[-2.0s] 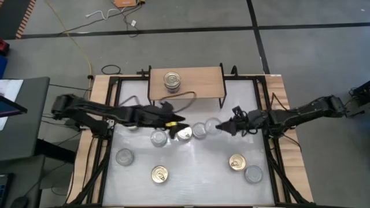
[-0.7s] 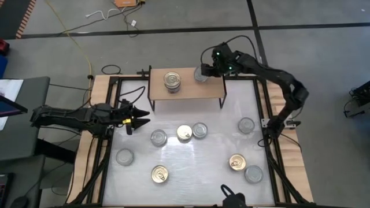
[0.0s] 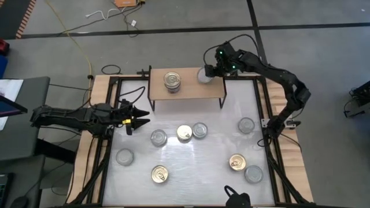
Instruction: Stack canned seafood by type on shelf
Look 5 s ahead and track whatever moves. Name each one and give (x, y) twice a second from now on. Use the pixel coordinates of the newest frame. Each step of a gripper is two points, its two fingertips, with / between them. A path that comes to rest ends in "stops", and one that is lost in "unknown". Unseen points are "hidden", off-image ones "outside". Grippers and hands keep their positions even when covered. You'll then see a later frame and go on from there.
silver can: (199, 130) (199, 130) (199, 130) (199, 130) (199, 130) (199, 130) (199, 130) (199, 130) (200, 135) (207, 157) (211, 159)
robot's left gripper: (150, 113)/(150, 120) (150, 113)/(150, 120) (150, 113)/(150, 120) (150, 111)/(150, 117) (150, 111)/(150, 117) (150, 111)/(150, 117) (149, 109)/(150, 116) (148, 104)/(150, 111) (151, 110)/(153, 117) (167, 130)/(170, 137) (187, 146)/(192, 152)
robot's right gripper: (205, 75)/(212, 76) (206, 74)/(213, 75) (200, 73)/(206, 73) (203, 76)/(210, 76) (209, 74)/(217, 74) (213, 69)/(221, 68) (221, 103)/(228, 101) (204, 126)/(211, 122) (201, 134)/(208, 131) (208, 155)/(213, 151) (216, 151)/(220, 146)

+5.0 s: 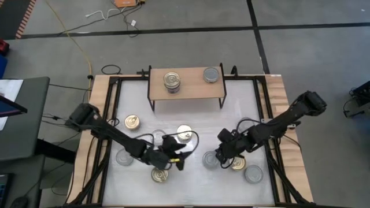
silver can: (211, 159) (211, 159) (204, 155) (203, 154) (203, 154) (203, 154) (201, 155) (200, 159) (201, 161) stops
robot's left gripper: (187, 146)/(192, 152) (191, 151)/(196, 156) (191, 151)/(196, 156) (190, 154)/(196, 158) (190, 157)/(195, 161) (192, 160)/(197, 164) (191, 159)/(197, 161) (187, 160)/(194, 160) (190, 163)/(196, 162) (198, 168)/(203, 166) (199, 166)/(203, 165)
robot's right gripper: (216, 151)/(220, 146) (219, 163)/(222, 158) (210, 160)/(213, 154) (217, 153)/(221, 148) (213, 149)/(216, 146) (209, 154)/(212, 152) (206, 156)/(208, 154) (206, 155)/(207, 154) (206, 155)/(206, 155) (206, 156)/(206, 156) (207, 158)/(207, 158)

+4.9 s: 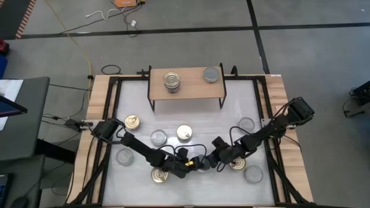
silver can: (202, 164) (202, 163) (185, 147) (178, 136) (181, 131) (183, 127) (184, 124) stops
robot's left gripper: (199, 166)/(203, 165) (199, 164)/(202, 164) (186, 150)/(189, 150) (176, 139)/(177, 138) (181, 133)/(181, 132) (182, 128)/(183, 128) (183, 126)/(183, 126) stops
robot's right gripper: (207, 158)/(207, 158) (208, 158)/(209, 157) (224, 151)/(226, 149) (210, 146)/(212, 144) (198, 129)/(200, 129) (199, 122)/(201, 123) (198, 122)/(201, 122) (197, 120)/(201, 121) (194, 119)/(197, 120) (188, 121)/(191, 121) (188, 122)/(191, 121)

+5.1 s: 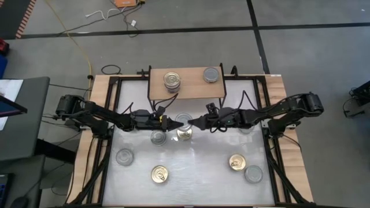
silver can: (184, 122) (182, 122) (180, 122) (180, 121) (180, 120) (180, 120) (180, 119) stops
robot's left gripper: (183, 125)/(184, 124) (183, 121)/(184, 120) (183, 121)/(183, 120) (182, 120)/(183, 119) (181, 118)/(182, 117) (181, 118)/(182, 117) (182, 117)/(183, 115) stops
robot's right gripper: (188, 122)/(191, 121) (189, 120)/(189, 120) (189, 122)/(190, 122) (193, 132)/(196, 130) (191, 128)/(195, 127) (191, 129)/(196, 128) (189, 129)/(194, 128) (182, 123)/(185, 123) (181, 121)/(183, 121) stops

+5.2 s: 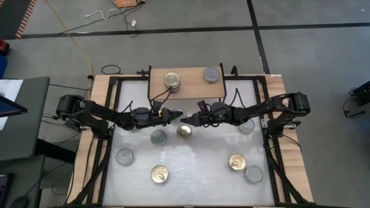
silver can: (178, 117) (179, 121) (190, 119) (213, 86) (213, 72) stops
robot's left gripper: (182, 115)/(183, 113) (181, 114)/(183, 112) (175, 107)/(177, 108) (155, 105)/(157, 108) (146, 103)/(149, 109) stops
robot's right gripper: (181, 121)/(182, 121) (181, 124)/(183, 124) (194, 118)/(196, 117) (215, 85)/(217, 87) (215, 71)/(217, 73) (211, 69)/(214, 71) (211, 69)/(214, 72) (210, 70)/(214, 74) (211, 73)/(216, 77) (217, 74)/(222, 78) (214, 82)/(220, 83)

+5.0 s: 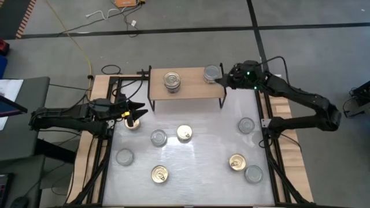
gold pull-tab can: (160, 174) (160, 174) (160, 174) (160, 174) (160, 174) (160, 174) (161, 174) (163, 174) (169, 171) (185, 160) (186, 160)
robot's left gripper: (146, 104)/(148, 110) (152, 112)/(155, 117) (158, 126)/(163, 130) (163, 148)/(170, 151) (161, 170)/(167, 171) (152, 173)/(160, 174) (155, 171)/(162, 173) (150, 174)/(157, 175) (166, 176)/(173, 175) (178, 166)/(184, 167) (179, 164)/(185, 164)
robot's right gripper: (214, 82)/(220, 83) (224, 105)/(232, 104) (230, 118)/(239, 115) (228, 136)/(236, 131) (210, 155)/(215, 148) (210, 160)/(215, 154) (209, 159)/(214, 152) (209, 158)/(214, 152) (209, 159)/(214, 152) (207, 158)/(213, 153) (192, 158)/(198, 154)

